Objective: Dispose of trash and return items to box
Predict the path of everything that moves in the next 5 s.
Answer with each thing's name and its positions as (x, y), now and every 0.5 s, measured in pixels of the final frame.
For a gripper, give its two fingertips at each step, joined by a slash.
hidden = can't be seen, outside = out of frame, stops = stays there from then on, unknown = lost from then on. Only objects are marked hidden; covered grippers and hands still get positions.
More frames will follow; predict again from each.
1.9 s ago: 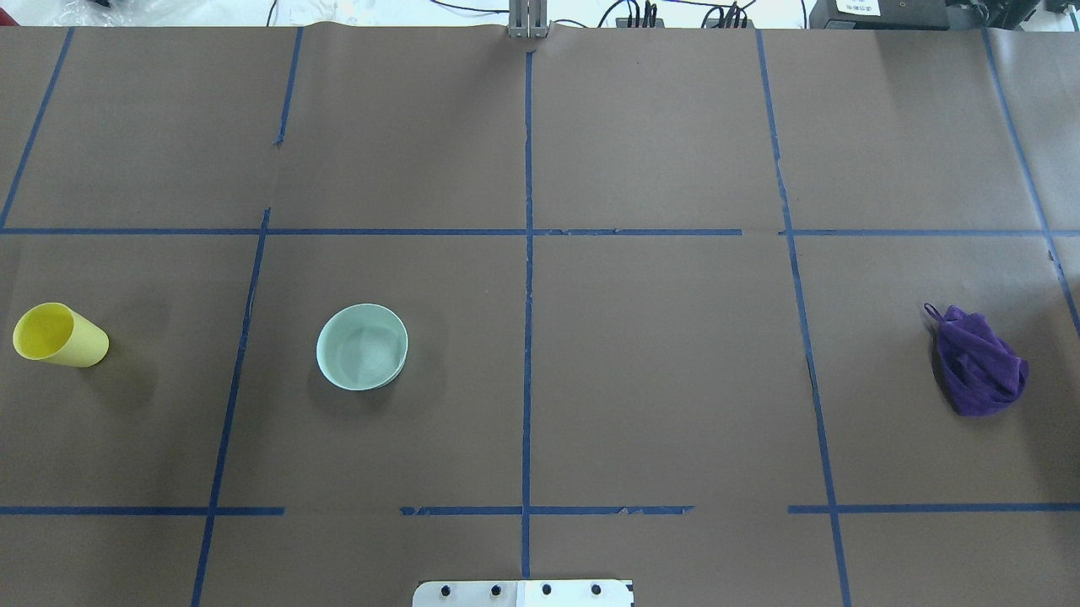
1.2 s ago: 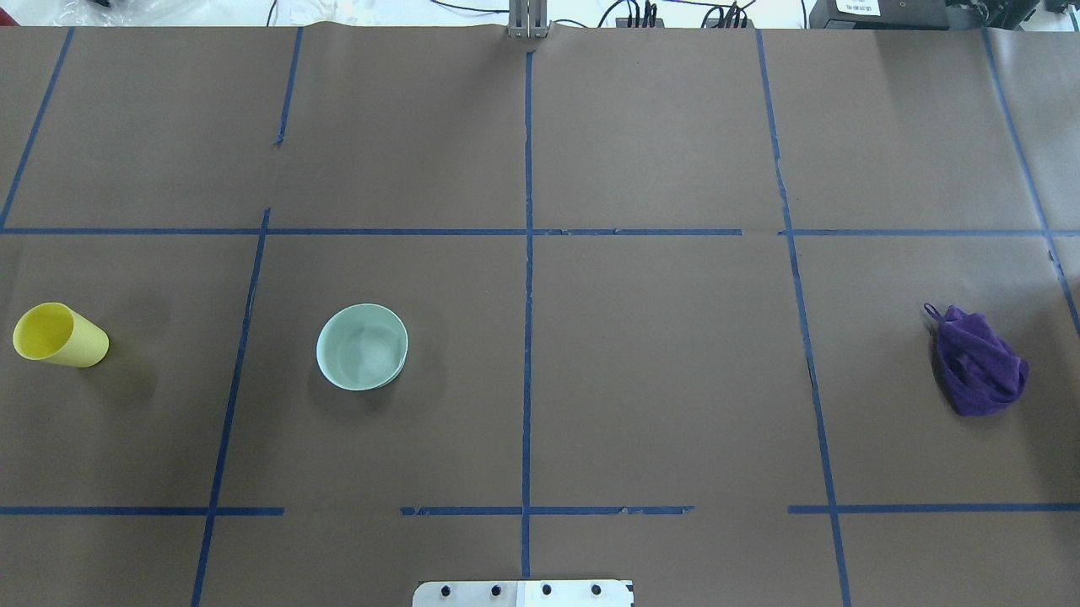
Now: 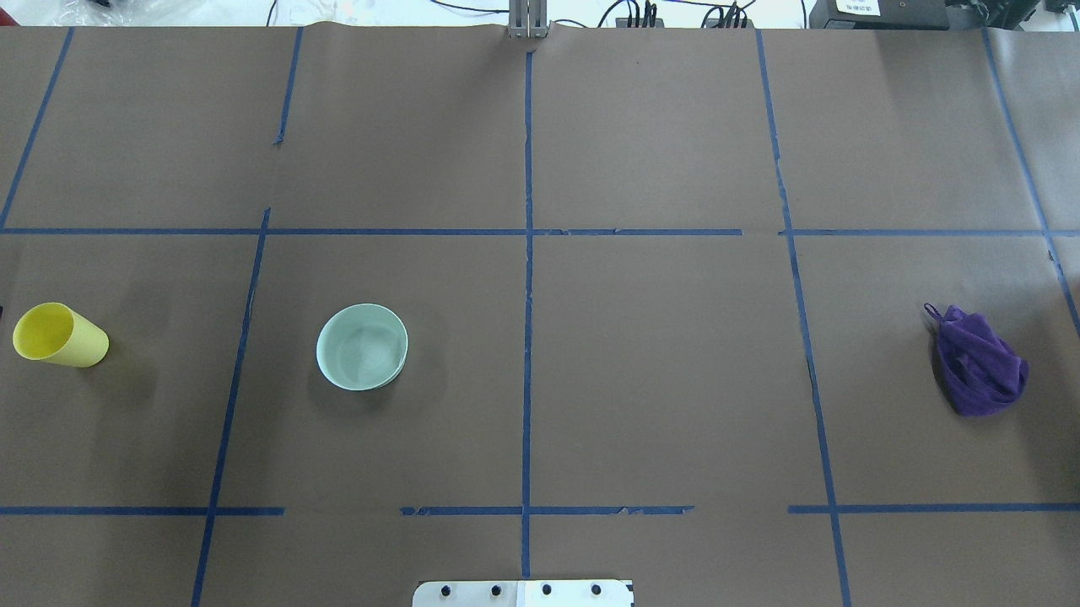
yellow plastic cup: (61, 336) (61, 336) (61, 336) (61, 337) (61, 339) (59, 332) (47, 308) (7, 247) hidden hidden hidden
left gripper: outside outside (51, 329)/(10, 341) (49, 333)/(16, 342) (46, 340)/(27, 345) (42, 336)/(32, 340) (28, 314)/(18, 318) outside outside outside outside
right gripper: outside outside outside outside outside outside outside outside (1023, 320)/(1077, 327) (1005, 341)/(1067, 344) (978, 365)/(1043, 363)

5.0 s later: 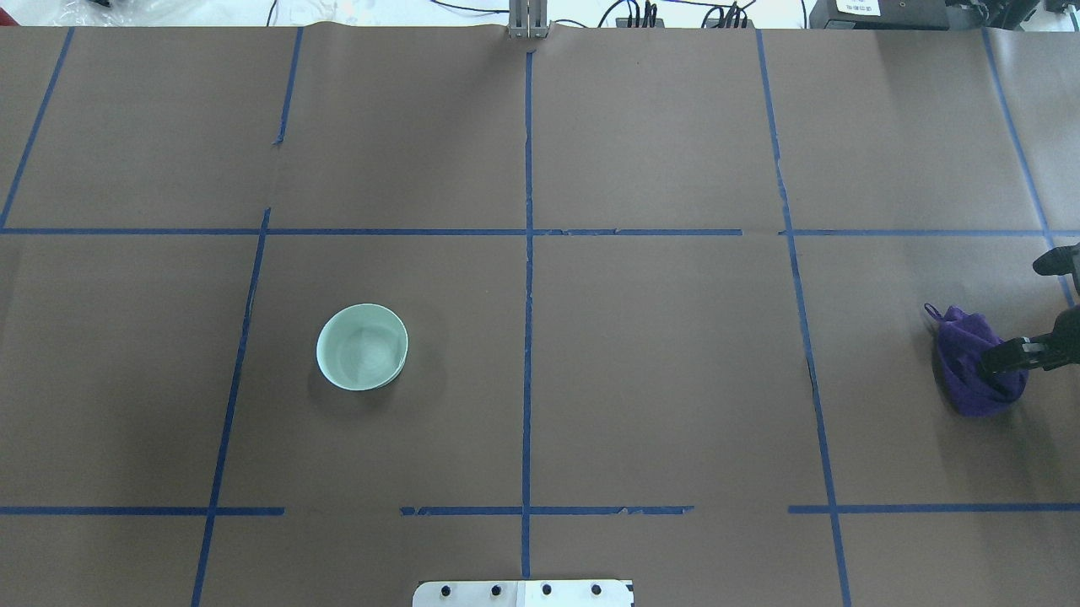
crumpled purple cloth: (979, 361) (977, 362) (988, 344) (1016, 307) hidden hidden hidden hidden hidden hidden hidden
right gripper: (977, 366)/(1041, 364) (954, 367)/(1009, 367) (982, 345)/(996, 345) (1014, 303)/(1028, 303) outside outside outside outside outside outside outside

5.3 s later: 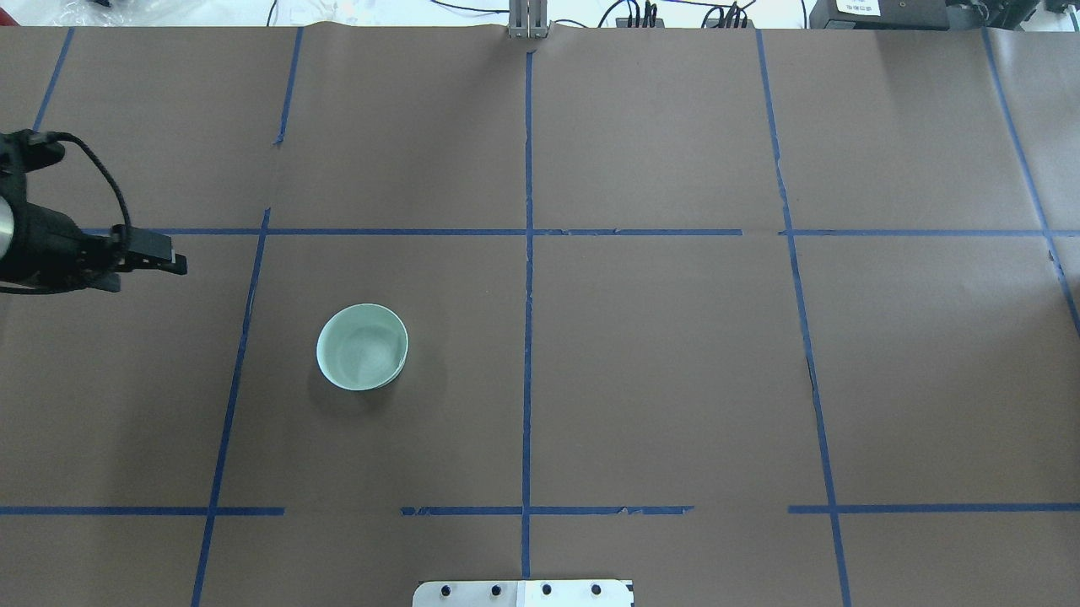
pale green bowl: (363, 347) (363, 347) (363, 347) (363, 347) (361, 342) (338, 310) (261, 251) (127, 208) (46, 182) hidden hidden
left gripper: (186, 265)/(120, 283) (331, 318)/(268, 344) (373, 332)/(319, 356) (361, 342)/(326, 357) (344, 344)/(333, 350) (312, 316)/(302, 323) (272, 270)/(262, 278) outside outside outside outside

